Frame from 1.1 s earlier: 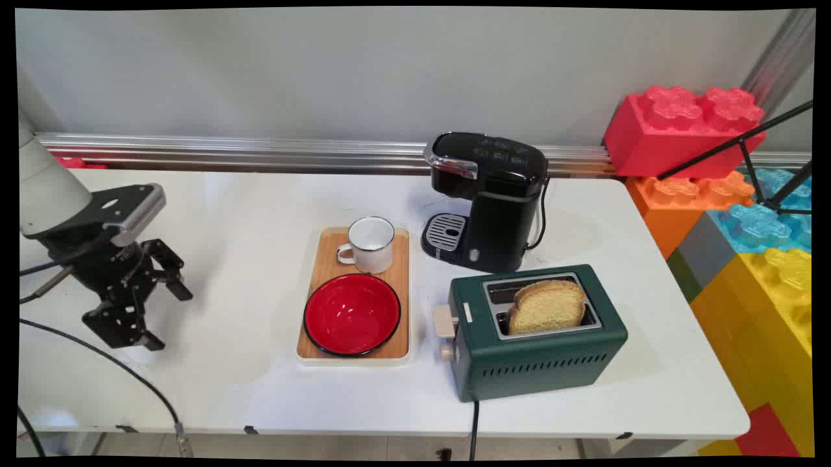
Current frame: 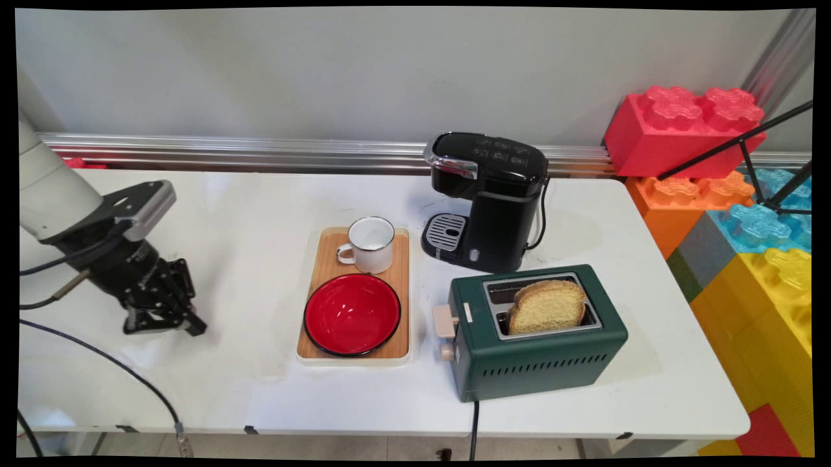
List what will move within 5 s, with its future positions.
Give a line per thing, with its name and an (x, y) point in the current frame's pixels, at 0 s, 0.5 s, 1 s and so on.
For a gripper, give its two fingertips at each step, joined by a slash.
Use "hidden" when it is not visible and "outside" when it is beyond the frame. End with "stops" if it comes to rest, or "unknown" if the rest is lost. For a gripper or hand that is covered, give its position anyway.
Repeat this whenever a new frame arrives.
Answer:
black robot gripper: (203, 326)/(197, 332) (277, 309)/(273, 315) (340, 298)/(336, 305) (386, 296)/(382, 304) (417, 299)/(412, 307) (429, 303)/(424, 311) (436, 307)/(431, 315) (442, 312)/(436, 320) (445, 317)/(439, 324) (447, 322)/(442, 329) (449, 328)/(444, 334)

